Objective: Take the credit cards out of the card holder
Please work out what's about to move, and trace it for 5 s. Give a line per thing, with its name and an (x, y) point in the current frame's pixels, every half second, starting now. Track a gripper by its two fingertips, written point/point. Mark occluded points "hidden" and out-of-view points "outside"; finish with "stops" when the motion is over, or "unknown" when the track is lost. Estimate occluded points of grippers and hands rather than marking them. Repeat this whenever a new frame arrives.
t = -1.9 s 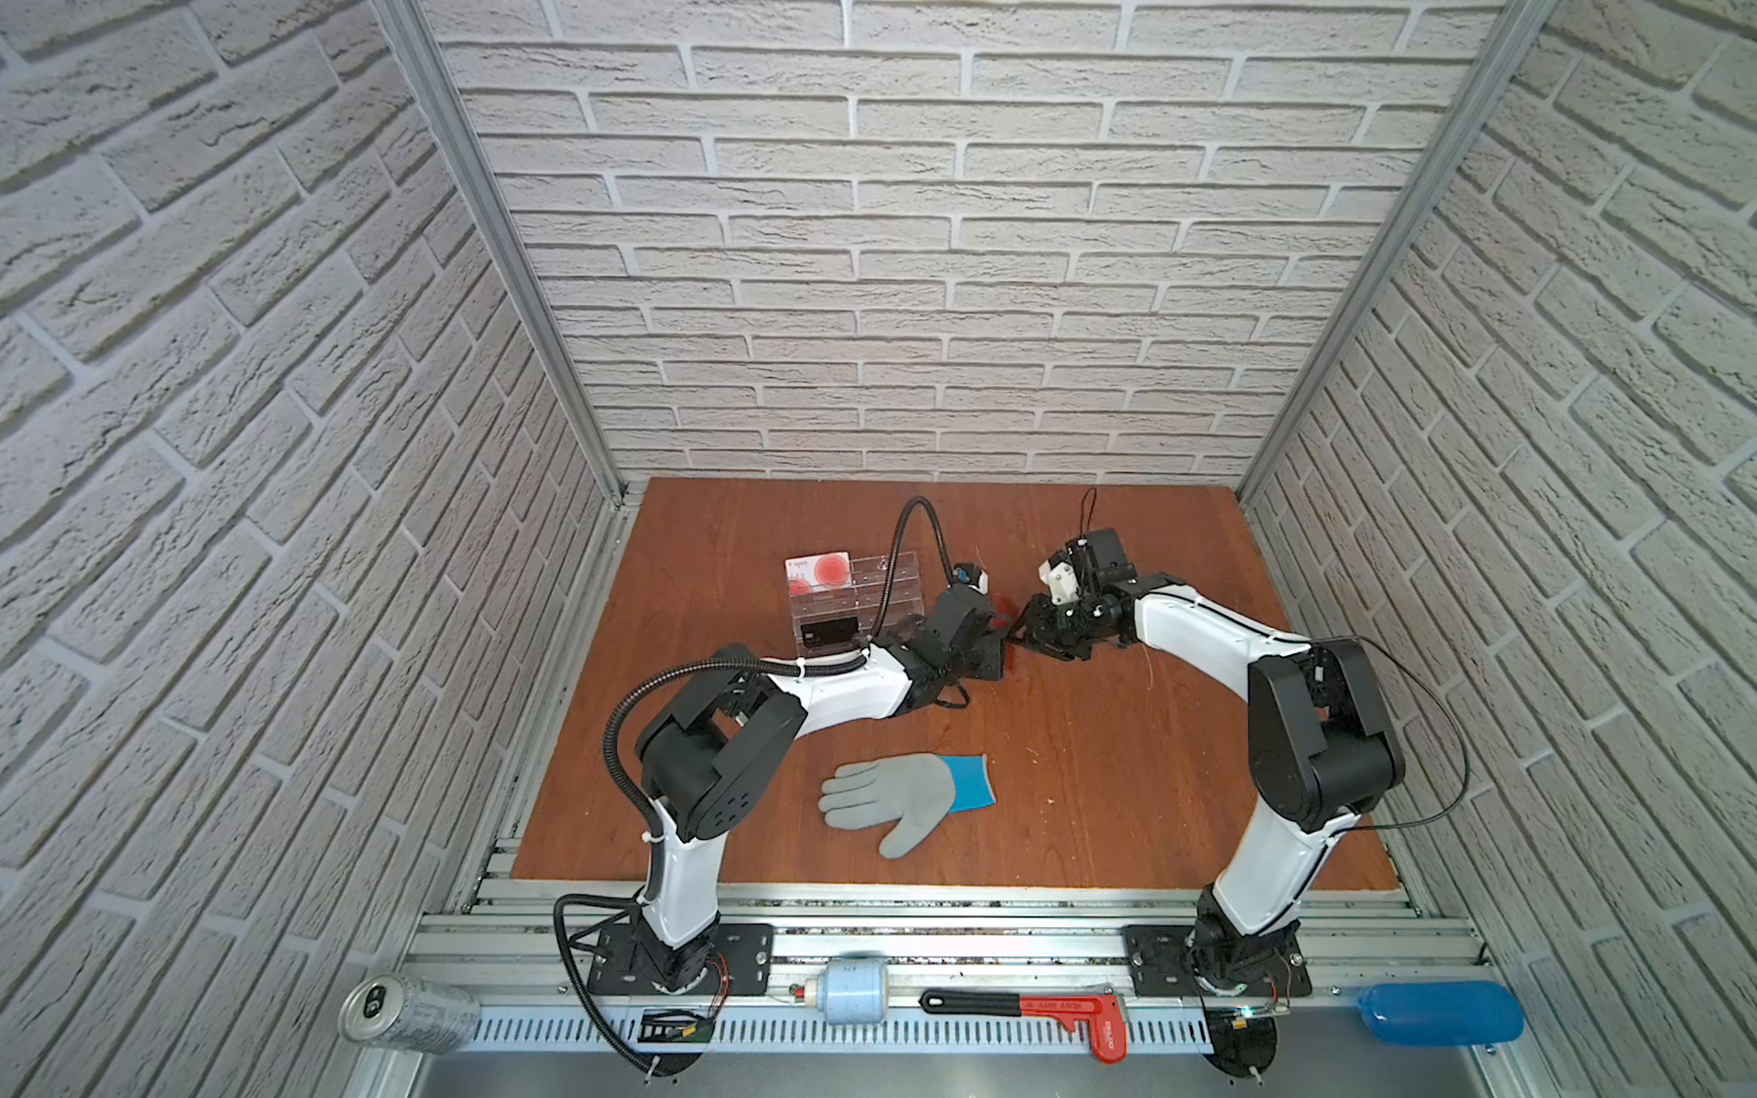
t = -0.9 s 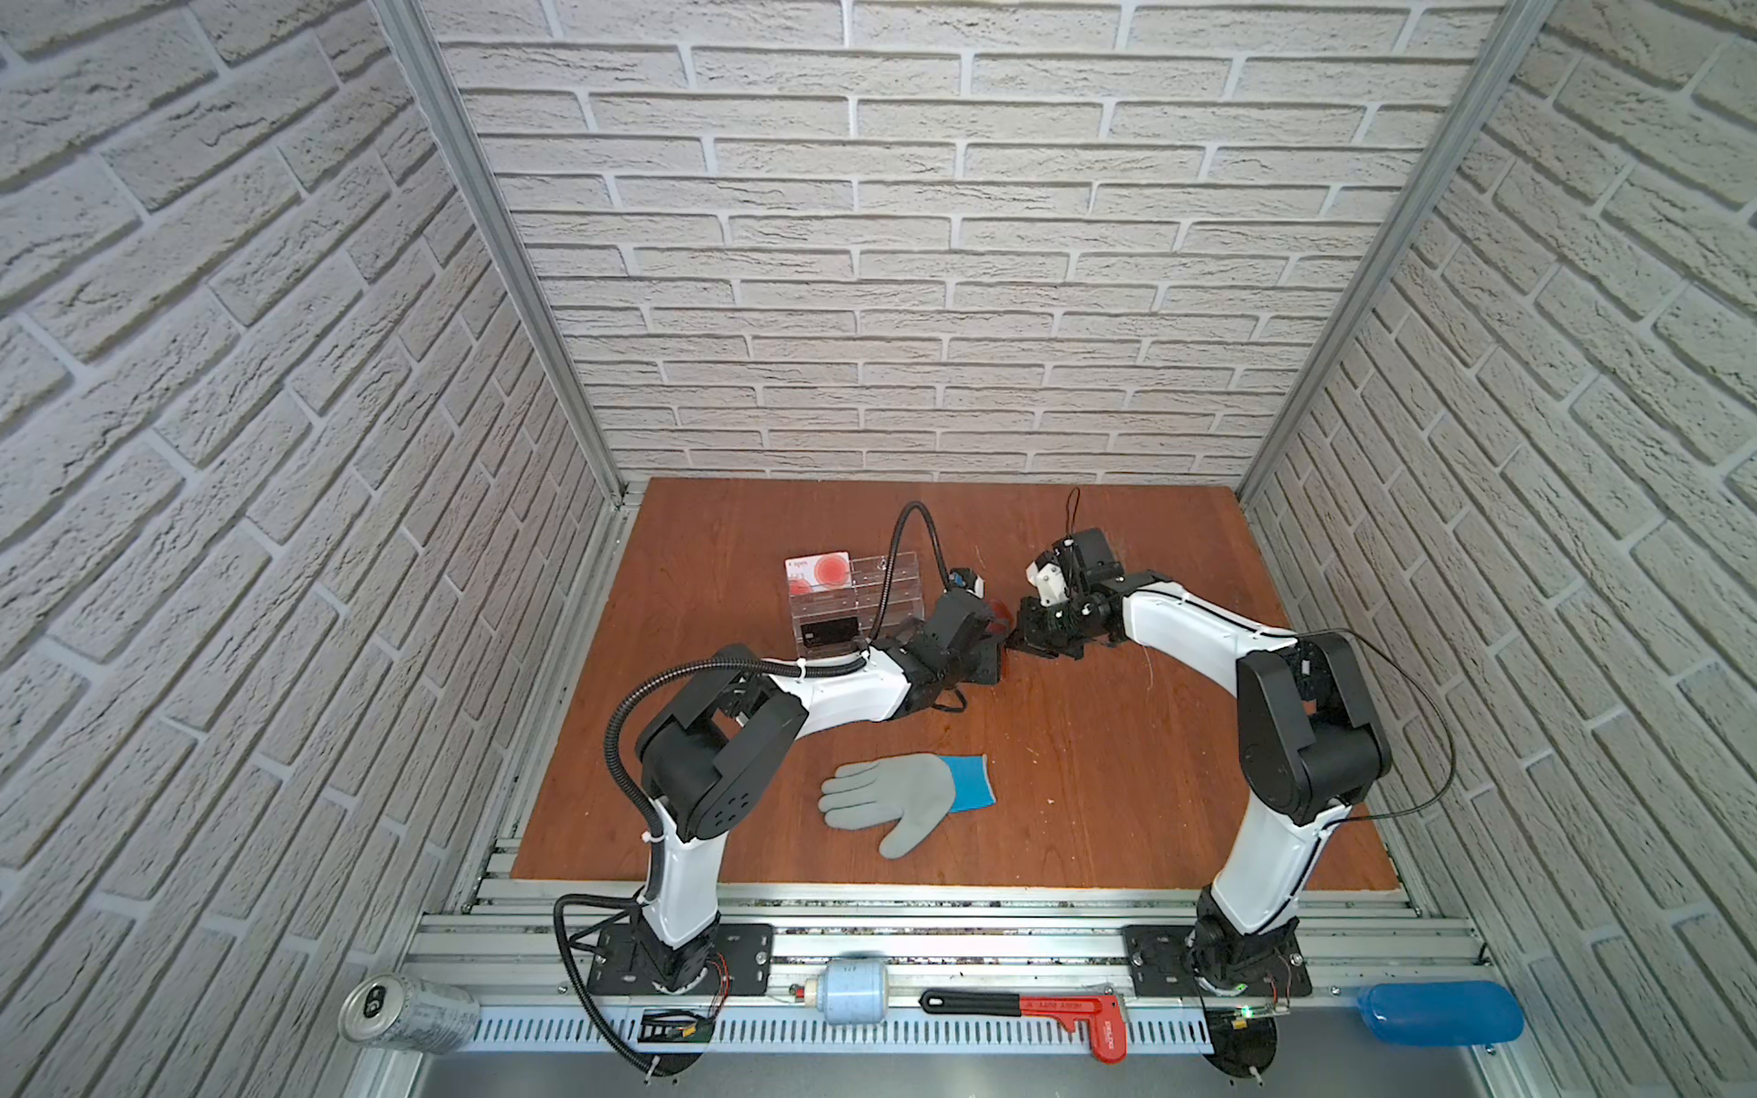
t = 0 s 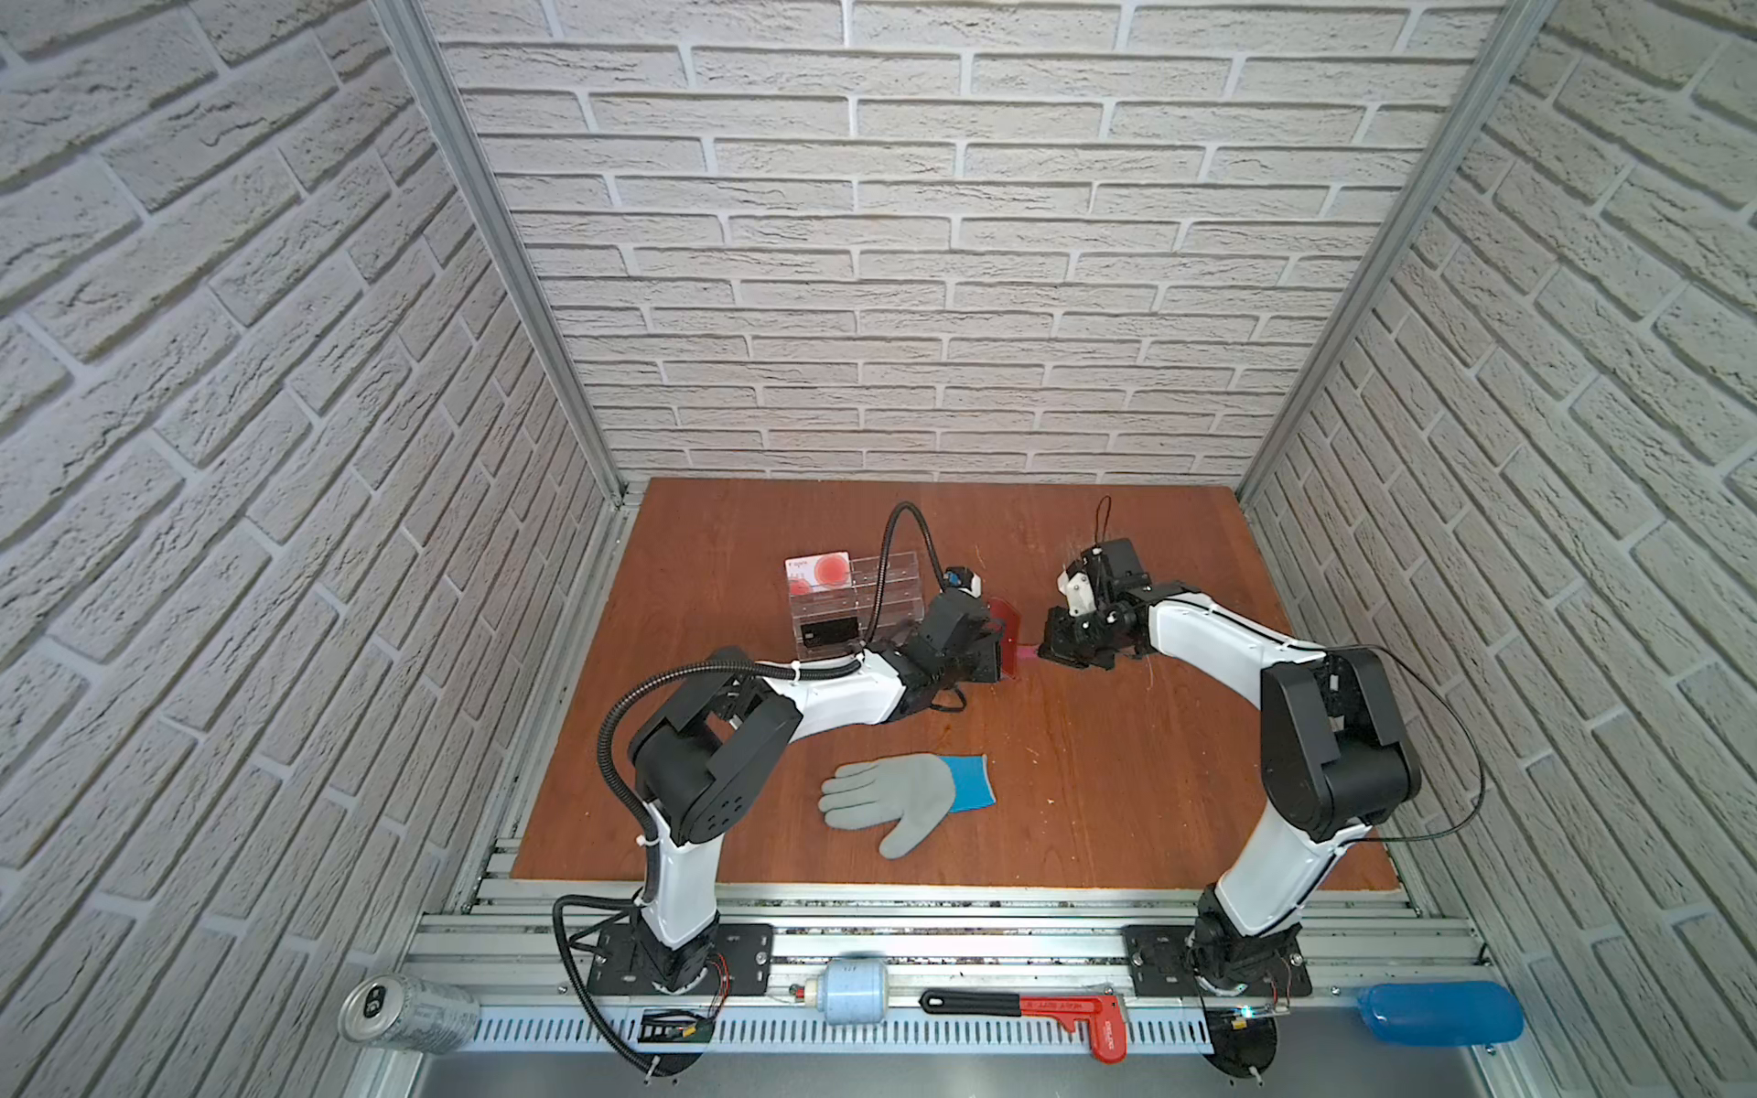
red card holder: (1005, 637) (1026, 659) (1030, 674) (1025, 678) (1024, 678) (1024, 678) (1024, 678) (1024, 678) (1019, 680) stops
left gripper: (1002, 645)/(1002, 662) (1026, 667)/(1026, 683) (1030, 679)/(1028, 697) (1029, 679)/(1029, 702) (1016, 648)/(1015, 678) (1003, 616)/(1000, 652) (1005, 623)/(1002, 658) (1007, 631)/(1002, 665) (1009, 632)/(1002, 665) (1001, 633)/(995, 666) (964, 624)/(964, 657)
right gripper: (1035, 651)/(1043, 659) (1059, 659)/(1067, 667) (1067, 672)/(1075, 680) (1068, 671)/(1076, 679) (1059, 659)/(1068, 670) (1049, 653)/(1060, 666) (1045, 663)/(1056, 676) (1043, 664)/(1054, 678) (1038, 663)/(1049, 676) (1024, 658)/(1037, 670) (996, 654)/(1010, 665)

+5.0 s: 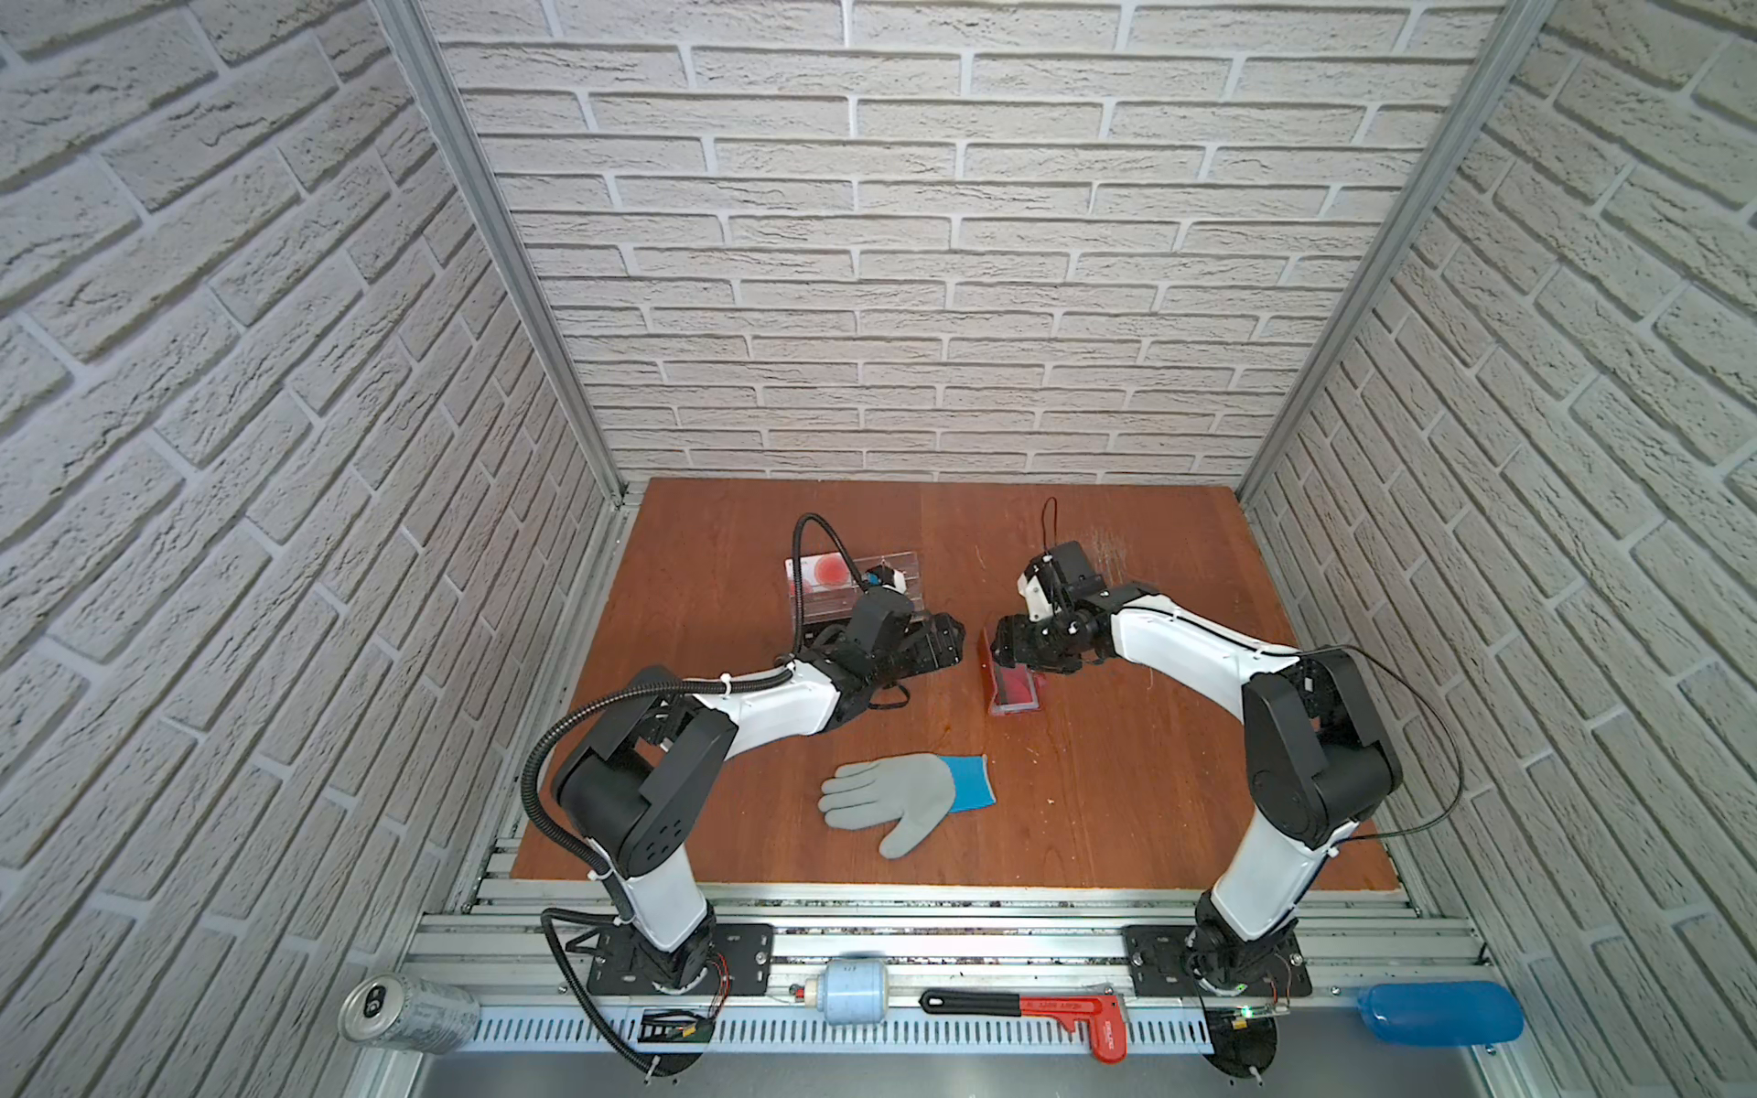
left gripper: (961, 623)/(961, 656) (938, 611)/(938, 644) (946, 593)/(932, 640) (953, 578)/(929, 638) (961, 578)/(935, 648) (966, 593)/(939, 667) (976, 619)/(941, 689) (989, 632)/(950, 691) (1000, 635)/(958, 684) (1005, 648)/(964, 686) (1003, 652)/(964, 686)
right gripper: (994, 653)/(1007, 664) (964, 667)/(980, 679) (967, 669)/(982, 681) (969, 670)/(983, 684) (969, 670)/(983, 684) (971, 675)/(985, 686) (1000, 678)/(1014, 689) (1013, 686)/(1027, 697) (1019, 681)/(1030, 692) stops

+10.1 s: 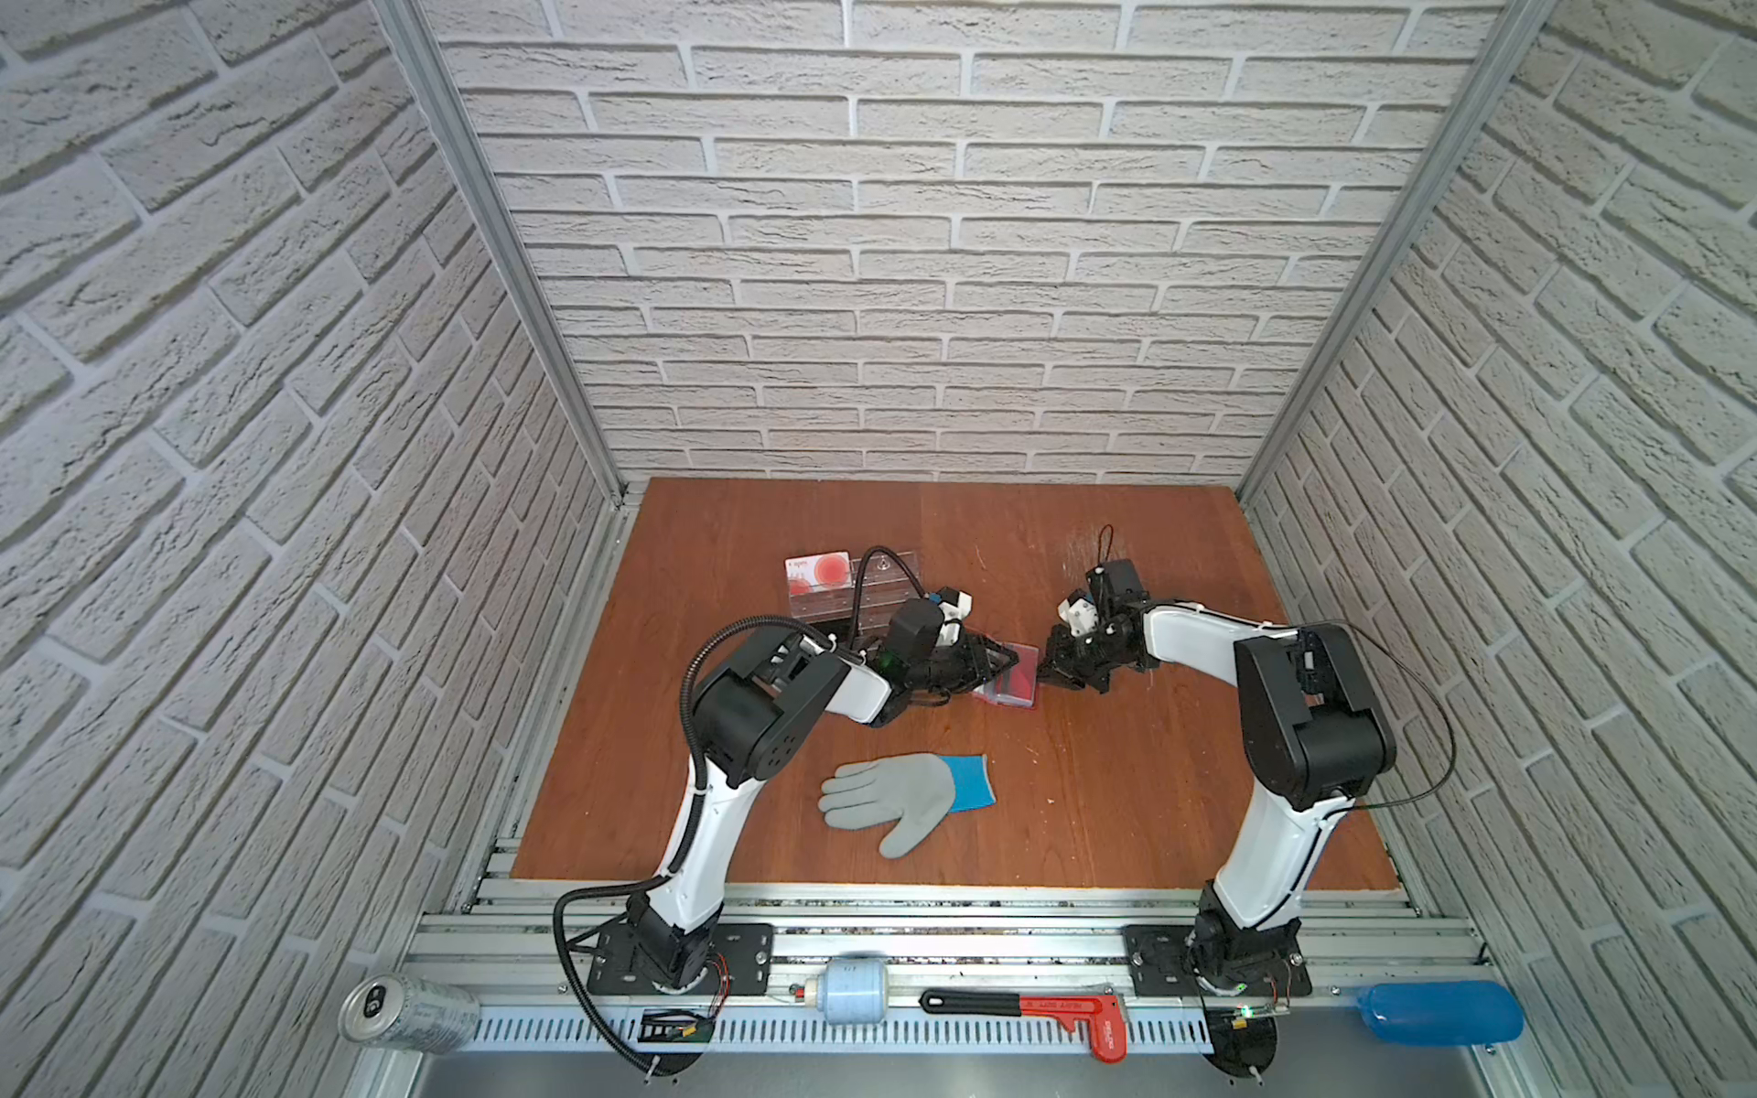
red card holder: (988, 670) (1008, 684) (1027, 697) (1024, 700) (1011, 687) (1007, 684) (1007, 684) (1006, 684) stops
left gripper: (1019, 656)/(975, 684) (1031, 675)/(988, 700) (1043, 694)/(1002, 716) (1034, 690)/(993, 712) (1024, 660)/(982, 687) stops
right gripper: (1038, 673)/(1046, 684) (1025, 659)/(1036, 670) (1013, 645)/(1027, 656) (1034, 650)/(1045, 661) (1055, 670)/(1066, 679) stops

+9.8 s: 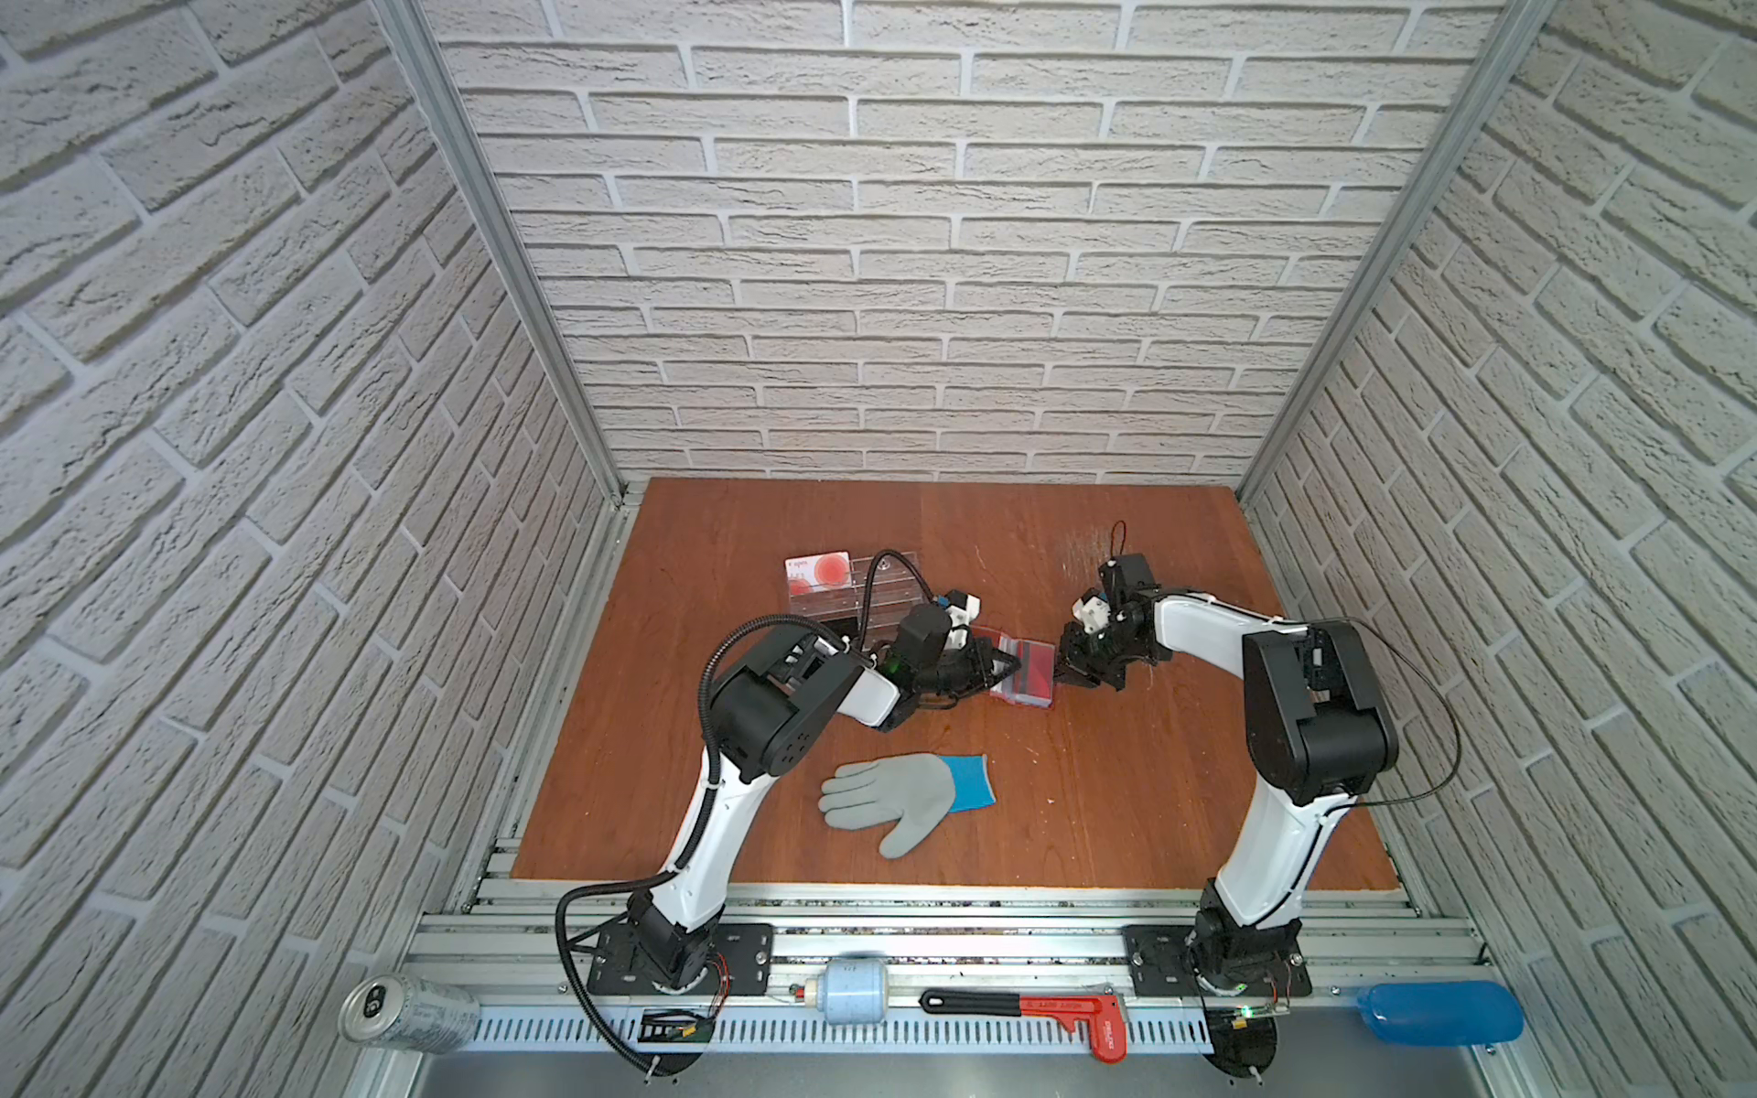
right gripper: (1054, 670)/(1062, 681) (1053, 668)/(1061, 679) (1051, 667)/(1060, 678) (1050, 667)/(1060, 678) (1047, 667)/(1058, 678) (1045, 667)/(1056, 678) (1043, 667)/(1054, 678) (1040, 659)/(1051, 670) (1037, 650)/(1048, 661) stops

